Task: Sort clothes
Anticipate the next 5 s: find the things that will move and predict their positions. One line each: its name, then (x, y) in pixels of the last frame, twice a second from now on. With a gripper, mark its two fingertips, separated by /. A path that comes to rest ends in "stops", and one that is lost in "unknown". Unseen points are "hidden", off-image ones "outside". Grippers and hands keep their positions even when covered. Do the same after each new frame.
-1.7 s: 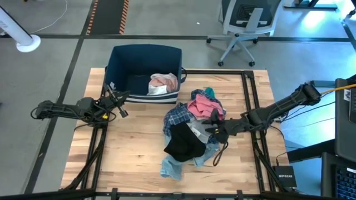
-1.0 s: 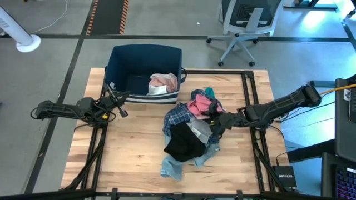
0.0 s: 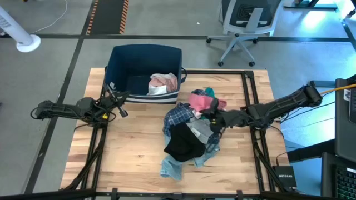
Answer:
pale pink garment: (198, 114) (197, 115) (197, 116) (196, 117) (196, 117) (195, 117) (195, 117) (194, 115) (191, 114) (183, 92) (167, 65)
robot's right gripper: (200, 113)/(200, 112) (201, 117)/(200, 116) (199, 112)/(199, 111) (193, 118)/(193, 117) (194, 120)/(192, 115) (196, 119)/(194, 115) (194, 119)/(192, 116) (192, 120)/(191, 118) (190, 118)/(190, 117) (183, 89)/(183, 88) (163, 47)/(163, 47)

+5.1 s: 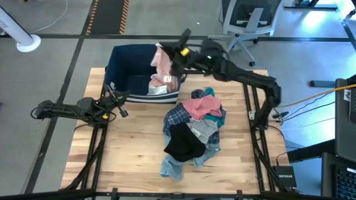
pale pink garment: (162, 62) (157, 58) (153, 78) (150, 83) stops
bright pink garment: (202, 107) (202, 107) (202, 107) (202, 107) (202, 107) (202, 107) (202, 107) (202, 107) (202, 107) (200, 106) (197, 101)
robot's right gripper: (159, 43)/(159, 43) (152, 47)/(152, 46) (158, 63)/(157, 55) (175, 70)/(173, 61) (192, 82)/(188, 73) (196, 91)/(193, 83) (210, 103)/(208, 95) (213, 118)/(210, 110) (207, 115)/(205, 108) (205, 106)/(205, 106) (201, 96)/(200, 96)

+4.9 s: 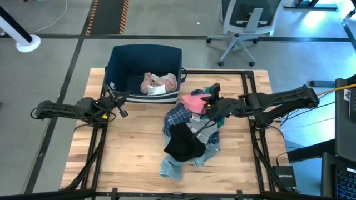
bright pink garment: (198, 103) (193, 91) (186, 78) (176, 65) (168, 56) (170, 61) (172, 66) (170, 73) (166, 80) stops
robot's right gripper: (202, 99)/(201, 99) (195, 82)/(195, 82) (194, 56)/(194, 56) (182, 40)/(183, 40) (163, 41)/(163, 40) (163, 52)/(163, 51) (170, 63)/(169, 56) (183, 65)/(181, 56) (188, 72)/(185, 63) (195, 91)/(190, 83) (208, 111)/(203, 103)

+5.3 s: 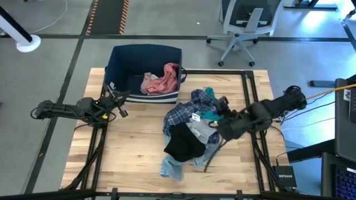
gray garment: (201, 129) (201, 129) (201, 129) (201, 129) (201, 129) (201, 129) (200, 127) (200, 117) (192, 94) (179, 71) (176, 64)
robot's right gripper: (219, 120)/(215, 113) (220, 131)/(216, 125) (216, 127)/(212, 122) (219, 128)/(215, 123) (216, 126)/(212, 122) (213, 127)/(211, 124) (210, 122)/(209, 121) (210, 103)/(210, 102) (196, 77)/(196, 76) (187, 39)/(187, 38) (169, 47)/(169, 45)

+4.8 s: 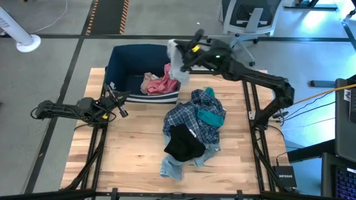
gray garment: (178, 62) (174, 67) (163, 74) (161, 80) (160, 83) stops
teal sock: (211, 118) (211, 118) (211, 118) (211, 118) (211, 118) (210, 118) (210, 118) (208, 118) (206, 115) (196, 106) (174, 85)
robot's right gripper: (174, 43)/(174, 42) (168, 52)/(168, 51) (175, 70)/(174, 64) (191, 89)/(188, 82) (214, 121)/(210, 114) (222, 126)/(218, 120) (219, 127)/(215, 122) (218, 125)/(215, 120) (215, 117)/(215, 116) (203, 103)/(203, 103) (180, 82)/(180, 82)

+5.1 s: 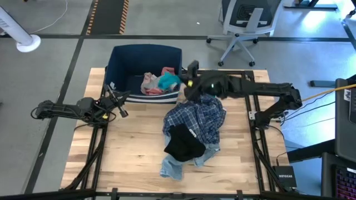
black garment: (184, 143) (184, 143) (184, 143) (184, 143) (184, 143) (184, 142) (183, 143) (182, 142) (180, 131) (168, 89) (165, 74)
robot's right gripper: (178, 77)/(178, 77) (176, 73)/(176, 69) (189, 92)/(185, 84) (201, 132)/(195, 126) (200, 138)/(191, 134) (198, 140)/(189, 139) (194, 143)/(184, 142) (189, 139)/(188, 139) (182, 126)/(181, 126) (173, 78)/(173, 77) (169, 52)/(169, 51)

